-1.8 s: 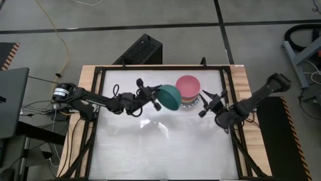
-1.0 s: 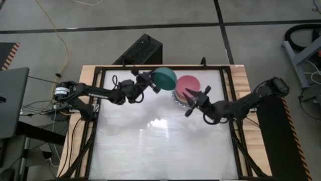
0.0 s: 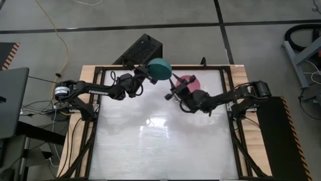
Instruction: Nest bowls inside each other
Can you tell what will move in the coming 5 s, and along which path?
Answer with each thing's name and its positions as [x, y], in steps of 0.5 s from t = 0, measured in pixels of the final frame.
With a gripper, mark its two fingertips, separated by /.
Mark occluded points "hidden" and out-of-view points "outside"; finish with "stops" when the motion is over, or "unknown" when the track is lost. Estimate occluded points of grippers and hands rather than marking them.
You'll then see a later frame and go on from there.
teal bowl: [159, 69] [161, 69] [162, 69] [164, 70] [166, 73] [169, 73] [175, 71] [181, 71] [191, 77] [194, 83] [192, 81]
robot's left gripper: [149, 61]/[149, 61] [150, 61]/[150, 61] [153, 62]/[153, 62] [155, 64]/[155, 64] [158, 68]/[162, 75] [155, 66]/[160, 73] [156, 71]/[161, 78] [160, 74]/[164, 82] [164, 85]/[163, 94] [140, 86]/[138, 95] [134, 90]/[133, 99]
robot's right gripper: [169, 77]/[173, 74] [167, 75]/[174, 71] [170, 73]/[175, 70] [174, 70]/[175, 70] [173, 72]/[173, 72] [179, 69]/[180, 69] [184, 65]/[184, 65] [188, 64]/[188, 64] [194, 72]/[194, 72] [197, 80]/[197, 80] [195, 78]/[196, 78]

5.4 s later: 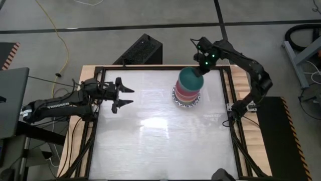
teal bowl: [191, 79] [191, 80] [189, 83] stops
robot's left gripper: [134, 91]/[133, 100] [134, 95]/[133, 103] [134, 96]/[133, 104] [134, 96]/[133, 105] [134, 97]/[133, 105] [134, 97]/[133, 106] [134, 98]/[133, 107] [134, 98]/[133, 107] [134, 93]/[133, 102] [129, 91]/[129, 100] [113, 90]/[112, 98]
robot's right gripper: [196, 76]/[196, 76] [196, 77]/[196, 77] [194, 79]/[195, 79] [194, 81]/[195, 80] [195, 80]/[197, 79] [191, 79]/[193, 77] [192, 79]/[194, 76] [192, 69]/[193, 65] [196, 76]/[196, 72] [196, 102]/[195, 97] [212, 103]/[211, 97]

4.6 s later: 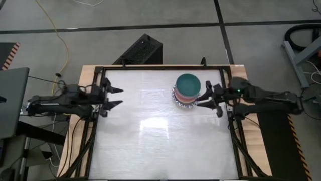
robot's left gripper: [125, 91]/[125, 100] [112, 90]/[111, 99] [120, 95]/[120, 103] [126, 102]/[125, 110] [126, 104]/[125, 112] [126, 107]/[125, 116] stops
robot's right gripper: [197, 104]/[196, 99] [214, 104]/[212, 99] [209, 105]/[207, 100] [202, 109]/[201, 105] stops

